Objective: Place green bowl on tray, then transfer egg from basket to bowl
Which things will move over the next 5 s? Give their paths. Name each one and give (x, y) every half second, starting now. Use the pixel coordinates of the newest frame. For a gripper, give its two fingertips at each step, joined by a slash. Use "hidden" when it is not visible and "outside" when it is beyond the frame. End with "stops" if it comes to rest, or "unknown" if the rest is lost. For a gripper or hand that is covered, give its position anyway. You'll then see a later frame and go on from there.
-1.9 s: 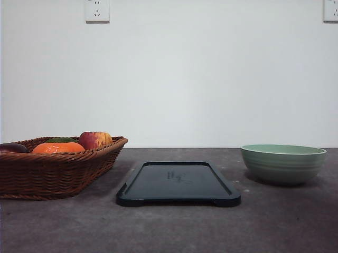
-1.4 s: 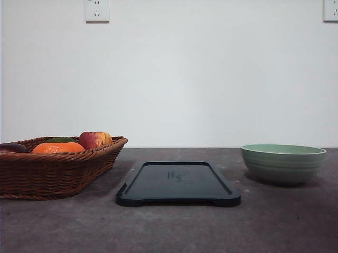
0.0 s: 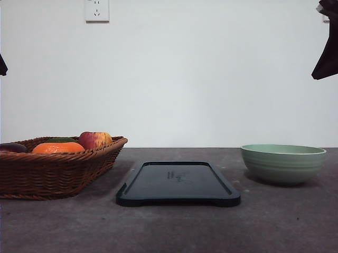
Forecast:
green bowl: (284, 164) (284, 164) (284, 164) (284, 164) (284, 164) (284, 164) (286, 164) (235, 114) (194, 106) (180, 147) (177, 155)
robot's left gripper: (4, 71)/(4, 71) outside/(17, 64) (15, 67)/(33, 57) (57, 76)/(74, 69) (67, 74)/(84, 67) (68, 74)/(84, 66) (69, 73)/(85, 66) (69, 73)/(85, 66) (59, 75)/(77, 69) (56, 74)/(74, 70) (57, 74)/(74, 69)
robot's right gripper: (311, 79)/(312, 79) (302, 79)/(322, 86) (307, 82)/(329, 90) (312, 85)/(335, 92) (317, 123)/outside (312, 149)/(324, 152) (320, 164)/(320, 164) (278, 117)/(278, 117) (220, 104)/(220, 104) (202, 147)/(202, 147) (194, 151)/(206, 153)

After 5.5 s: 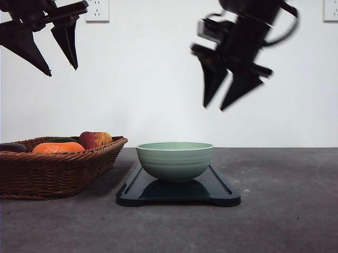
brown egg: hidden hidden hidden hidden hidden hidden hidden hidden (55, 114) (109, 53) (147, 94)
robot's left gripper: (57, 74)/(74, 69) (57, 74)/(74, 69) (54, 78)/(76, 73) (55, 129)/(78, 126) (58, 163)/(81, 161) (56, 166)/(79, 164) (56, 170)/(78, 169) (58, 171)/(72, 170) (55, 125)/(69, 124) (111, 58)/(123, 52) (165, 85)/(177, 79)
robot's right gripper: (203, 108)/(214, 111) (256, 102)/(269, 105) (291, 101)/(304, 103) stops

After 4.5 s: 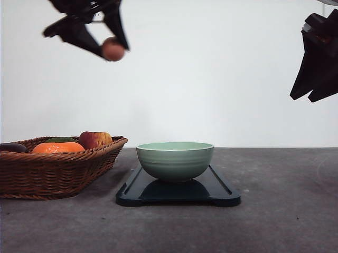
brown egg: (113, 49) (150, 97) (174, 133) (178, 143) hidden hidden hidden hidden hidden hidden hidden
robot's left gripper: (111, 58)/(123, 52) (165, 85)/(177, 79) (176, 142)/(189, 139) (181, 154)/(194, 152) (179, 166)/(194, 165) (175, 167)/(193, 166) (170, 138)/(188, 136) (122, 103)/(141, 98) (43, 97)/(62, 92) (9, 113)/(9, 113) (9, 113)/(9, 113)
robot's right gripper: (289, 100)/(302, 102) (289, 100)/(302, 102) (289, 100)/(302, 102) (289, 100)/(302, 102) (289, 100)/(302, 102) (289, 100)/(302, 102) (289, 100)/(302, 102) (289, 100)/(302, 102) (284, 99)/(297, 102) (288, 100)/(289, 101) (285, 98)/(286, 98)

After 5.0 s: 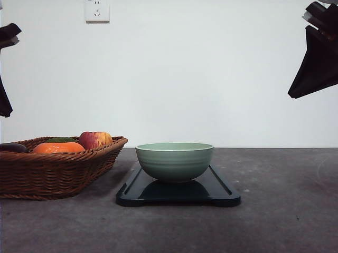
robot's left gripper: (9, 113)/(9, 113) outside outside outside stops
robot's right gripper: (285, 98)/(286, 98) (285, 98)/(286, 98) (285, 98)/(286, 98) (285, 98)/(286, 98) (315, 89)/(316, 89) outside outside stops

